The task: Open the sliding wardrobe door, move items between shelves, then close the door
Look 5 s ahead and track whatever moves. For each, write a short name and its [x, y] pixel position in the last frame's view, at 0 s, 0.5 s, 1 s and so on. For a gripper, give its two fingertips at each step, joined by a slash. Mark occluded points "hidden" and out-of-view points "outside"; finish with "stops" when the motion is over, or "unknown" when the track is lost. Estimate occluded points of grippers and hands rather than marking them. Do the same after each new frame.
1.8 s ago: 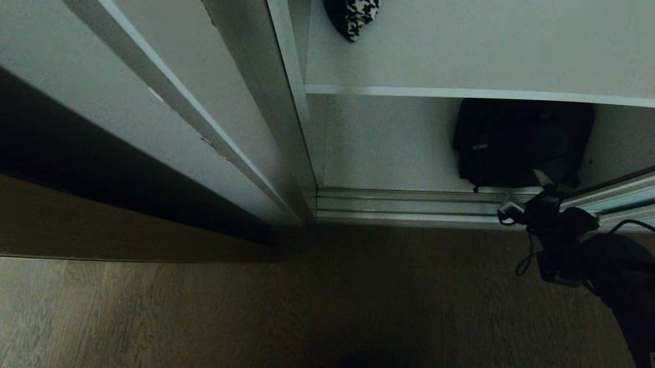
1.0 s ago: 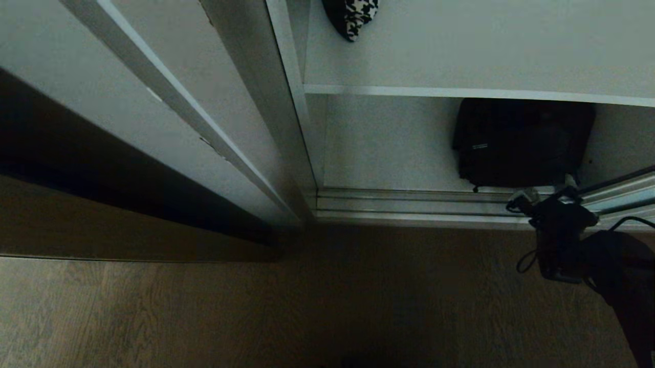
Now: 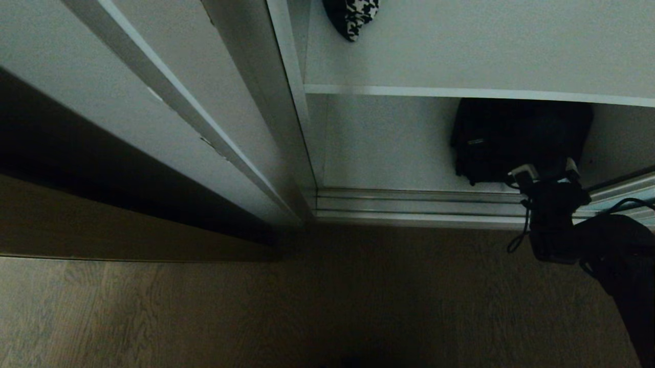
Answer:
robot's right gripper: [519, 175]/[557, 162] [517, 173]/[555, 160] [523, 175]/[539, 170] [531, 173]/[532, 173] [543, 149]/[544, 149] [546, 150]/[547, 149] [557, 158]/[558, 158] [552, 168]/[553, 168] [520, 154]/[530, 150] [518, 173]/[545, 163] [527, 191]/[560, 181]

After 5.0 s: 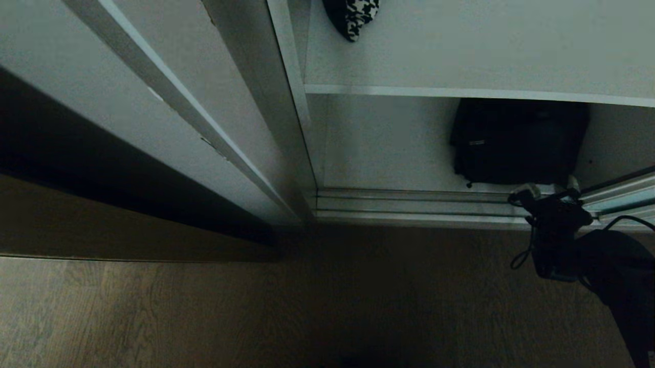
robot's right gripper: [527, 191]/[560, 181] [530, 194]/[569, 187] [512, 180]/[553, 175] [497, 189]/[535, 184] [492, 188]/[530, 183] [494, 173]/[534, 169] [495, 171]/[535, 166] [495, 174]/[534, 168] [494, 175]/[534, 170] [495, 174]/[536, 169] [497, 170]/[538, 165]

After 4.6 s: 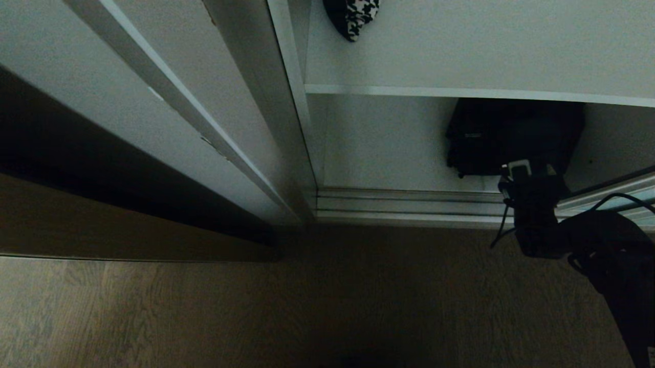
robot's right gripper: [496, 173]/[537, 169] [497, 170]/[538, 165] [498, 167]/[540, 161] [492, 169]/[531, 158] [484, 169]/[522, 156] [482, 174]/[519, 161] [488, 173]/[515, 164] [500, 170]/[501, 170] [501, 170]/[502, 170] [501, 175]/[503, 175] [521, 158]/[522, 158]

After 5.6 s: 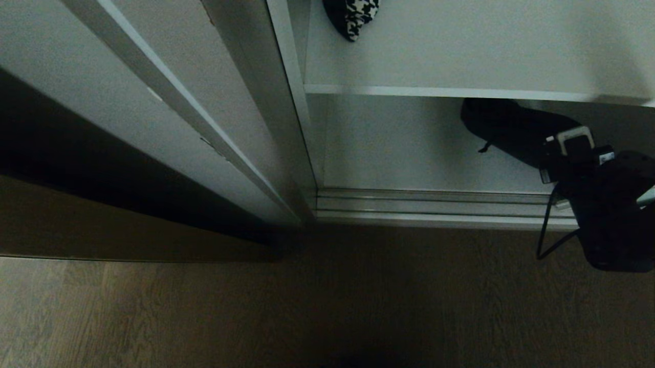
black bag: [528, 134] [527, 154] [536, 171] [546, 200] [557, 230] [567, 252] [576, 263] [585, 274] [591, 286] [596, 294] [603, 293]
robot's right gripper: [549, 139]/[550, 139] [540, 177]/[541, 177] [558, 185]/[559, 185] [582, 201]/[583, 201] [609, 222]/[611, 222] outside outside outside outside outside outside

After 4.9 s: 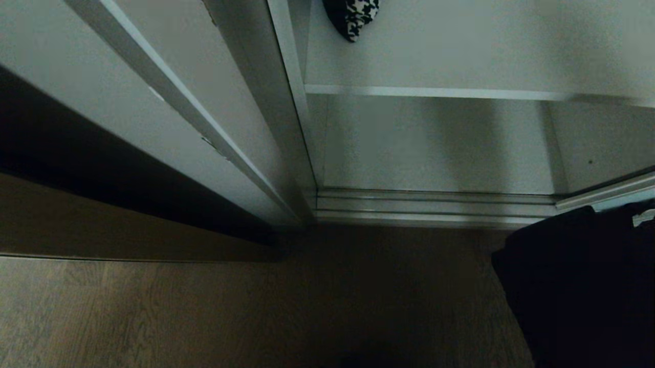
black bag: [601, 295] [609, 287] [616, 276] [627, 246] [635, 203] [641, 160] [646, 128] [649, 104] [651, 80] [648, 26] [643, 8]

